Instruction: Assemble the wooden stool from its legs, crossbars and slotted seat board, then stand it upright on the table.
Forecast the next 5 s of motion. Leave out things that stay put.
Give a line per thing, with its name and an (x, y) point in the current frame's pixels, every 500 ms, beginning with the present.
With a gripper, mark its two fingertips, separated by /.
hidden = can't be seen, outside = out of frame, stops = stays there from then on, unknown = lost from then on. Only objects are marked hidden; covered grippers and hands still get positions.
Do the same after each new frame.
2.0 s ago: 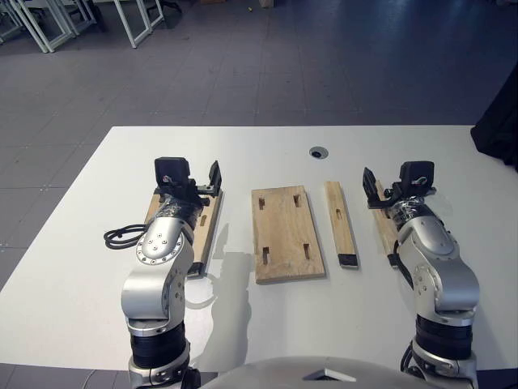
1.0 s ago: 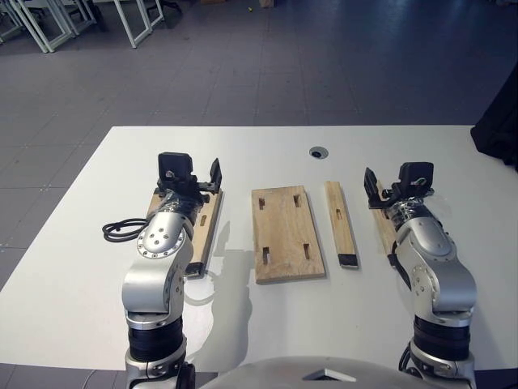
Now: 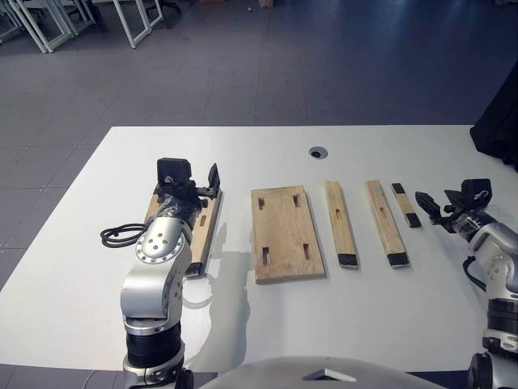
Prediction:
short wooden crossbar with black ends: (405, 205) (405, 205) (405, 205) (430, 204) (373, 188) (317, 172) (270, 158) (257, 151) (182, 167) (162, 197) (162, 203)
left gripper: (215, 163)/(172, 162) (216, 157)/(172, 156) (211, 157)/(167, 156) (234, 152)/(190, 148) (249, 143)/(217, 141) (264, 134)/(245, 133) (273, 127)/(263, 127) (259, 123)/(248, 123) (185, 144)/(172, 142) (162, 175)/(147, 170) (161, 183)/(146, 178)
right gripper: (416, 192)/(445, 190) (403, 218)/(431, 216) (401, 216)/(419, 212) (426, 214)/(437, 212) (373, 202)/(384, 197) (320, 189)/(332, 181) (278, 180)/(291, 169) (282, 187)/(299, 171) (293, 206)/(320, 191) (294, 211)/(323, 196) (294, 211)/(322, 195)

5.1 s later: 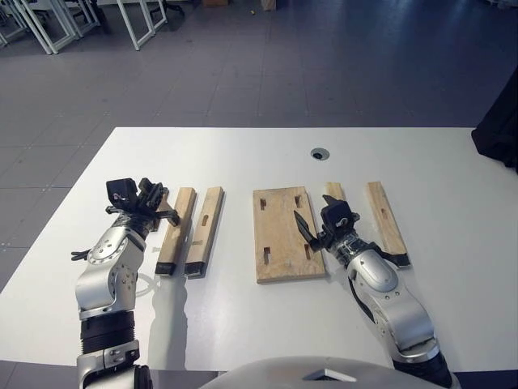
short wooden crossbar with black ends: (162, 203) (168, 205) (173, 205) (177, 206) (179, 207) (181, 209) (180, 209) (182, 186) (200, 119) (263, 22) (275, 48)
slotted wooden stool leg: (176, 230) (179, 229) (184, 231) (190, 232) (191, 233) (192, 235) (190, 234) (195, 212) (226, 151) (318, 62) (341, 77)
slotted wooden stool leg: (203, 231) (203, 231) (205, 231) (208, 230) (208, 231) (209, 232) (211, 221) (220, 211) (235, 208) stops
left gripper: (161, 183)/(146, 178) (167, 186)/(152, 182) (155, 122)/(134, 122) (143, 59)/(115, 61) (182, 157)/(151, 155) (194, 251)/(155, 243) (197, 261)/(167, 258) (203, 235)/(181, 236) (229, 182)/(209, 183) (303, 106)/(289, 112) (302, 146)/(288, 149)
right gripper: (294, 211)/(322, 194) (294, 211)/(322, 194) (295, 209)/(323, 193) (296, 207)/(324, 192) (298, 210)/(327, 196) (302, 217)/(331, 203) (304, 214)/(333, 199) (316, 191)/(349, 180) (336, 136)/(368, 141) (311, 55)/(312, 102) (297, 89)/(293, 103)

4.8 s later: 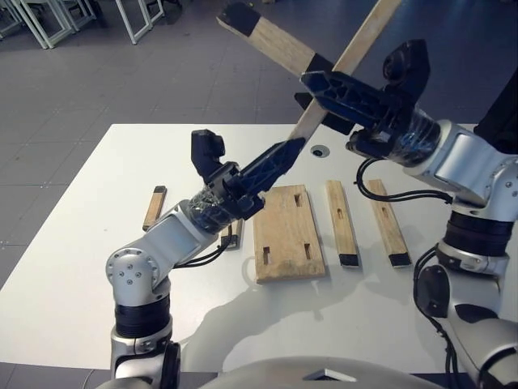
short wooden crossbar with black ends: (278, 44) (272, 53) (321, 22) (333, 33) (344, 45) (343, 71) (326, 118) (308, 166) (311, 189) (313, 192) (307, 197)
slotted wooden stool leg: (341, 72) (342, 85) (366, 75) (376, 76) (386, 77) (385, 95) (366, 138) (347, 181) (348, 204) (350, 213) (345, 211)
slotted wooden seat board: (287, 234) (287, 234) (287, 234) (287, 234) (287, 234) (284, 240) (278, 256) (271, 271) (269, 277) stops
left gripper: (305, 139)/(291, 142) (297, 156)/(284, 159) (249, 174)/(227, 167) (253, 205)/(232, 190) (257, 237)/(237, 213) (256, 257)/(238, 229) (249, 263)/(230, 234) (242, 268)/(223, 239) (240, 270)/(220, 241) (239, 272)/(220, 244) (241, 273)/(222, 246)
right gripper: (301, 77)/(295, 96) (291, 108)/(291, 115) (328, 78)/(326, 85) (334, 83)/(335, 91) (341, 88)/(344, 96) (340, 108)/(345, 115) (328, 152)/(333, 153) (316, 196)/(322, 191) (320, 219)/(326, 211) (317, 224)/(325, 217) (314, 227)/(322, 221)

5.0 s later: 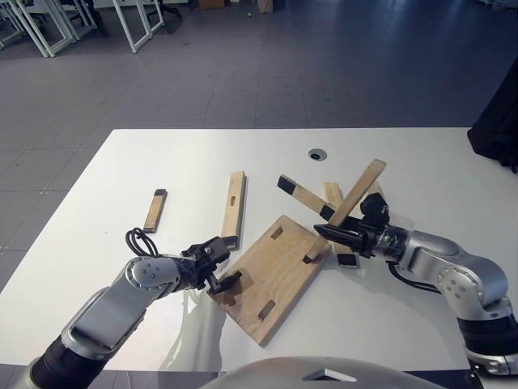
short wooden crossbar with black ends: (307, 197) (299, 185) (292, 171) (291, 168) (291, 168) (291, 168) (296, 168) (286, 169) (280, 170) stops
slotted wooden stool leg: (345, 211) (336, 192) (328, 173) (329, 170) (329, 170) (329, 170) (335, 170) (324, 163) (316, 157) stops
slotted wooden stool leg: (235, 208) (234, 208) (232, 208) (231, 207) (231, 207) (231, 207) (232, 208) (240, 208) (245, 207) stops
slotted wooden seat board: (270, 279) (274, 259) (278, 239) (278, 236) (278, 237) (278, 237) (282, 237) (289, 238) (295, 239) stops
slotted wooden stool leg: (387, 224) (387, 224) (387, 224) (387, 224) (387, 224) (387, 224) (387, 224) (387, 224) (387, 224) (396, 215) (359, 196)
left gripper: (241, 273)/(222, 246) (251, 269)/(230, 242) (261, 263)/(240, 237) (264, 260)/(242, 234) (224, 242)/(203, 218) (231, 252)/(212, 228) (237, 254)/(220, 229) (253, 266)/(237, 240) (268, 268)/(252, 242) (275, 213)/(251, 198) (274, 179)/(256, 171)
right gripper: (314, 227)/(322, 221) (308, 212)/(316, 201) (304, 196)/(311, 182) (320, 203)/(328, 179) (385, 89)/(417, 79) outside (322, 80)/(353, 83) (354, 172)/(389, 170) (381, 237)/(416, 229) (391, 231)/(415, 227) (367, 224)/(386, 217)

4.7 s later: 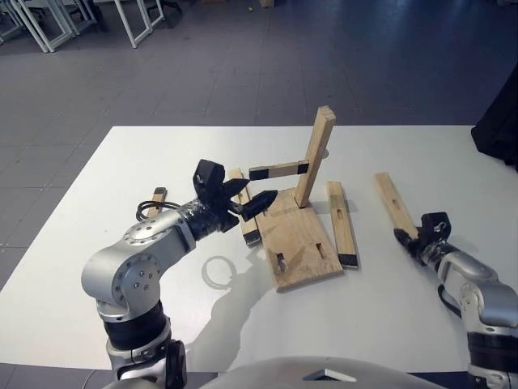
slotted wooden stool leg: (399, 211) (333, 186) (267, 160) (231, 156) (215, 167) (225, 176) (228, 176) (229, 180) (237, 177) (245, 169) (248, 166)
left gripper: (278, 191)/(250, 180) (272, 170)/(259, 165) (265, 149)/(268, 151) (256, 153)/(258, 150) (244, 173)/(235, 158) (248, 181)/(240, 166) (252, 182)/(244, 167) (252, 189)/(246, 173) (259, 190)/(254, 173) (265, 182)/(259, 167) (269, 178)/(263, 164)
right gripper: (395, 229)/(415, 226) (349, 220)/(366, 211) (303, 210)/(317, 196) (300, 221)/(315, 202) (327, 246)/(342, 221) (318, 255)/(330, 229) (320, 258)/(332, 232) (317, 258)/(329, 232) (316, 259)/(327, 233) (308, 242)/(320, 225) (274, 107)/(284, 103)

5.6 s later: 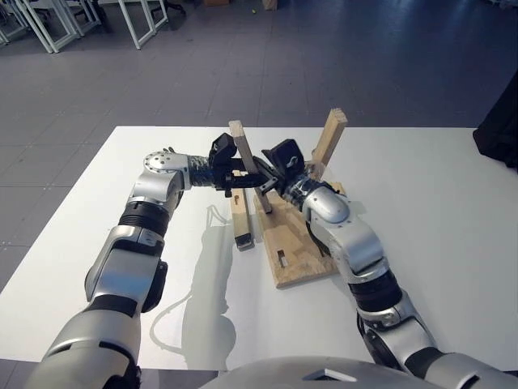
short wooden crossbar with black ends: (286, 170) (281, 167) (286, 171) (302, 183) (297, 184) stops
slotted wooden stool leg: (322, 158) (317, 154) (322, 158) (339, 172) (335, 172) (332, 172) stops
slotted wooden seat board: (296, 237) (294, 233) (297, 237) (307, 250) stops
slotted wooden stool leg: (250, 167) (247, 164) (251, 166) (265, 176) (260, 179) stops
left gripper: (270, 179)/(265, 165) (267, 176)/(262, 162) (271, 179)/(266, 165) (281, 197)/(277, 180) (246, 198)/(242, 175) outside outside (261, 52)/(236, 42) (159, 181)/(132, 180) (160, 229)/(136, 228) (158, 219)/(143, 218)
right gripper: (253, 156)/(262, 151) (330, 170)/(336, 162) (314, 190)/(319, 182) (311, 267)/(314, 258) (313, 272)/(317, 263) (311, 273)/(315, 264) (311, 275)/(314, 267) (311, 278)/(314, 269) (309, 242)/(314, 235) (301, 240)/(306, 234) (299, 238)/(304, 233)

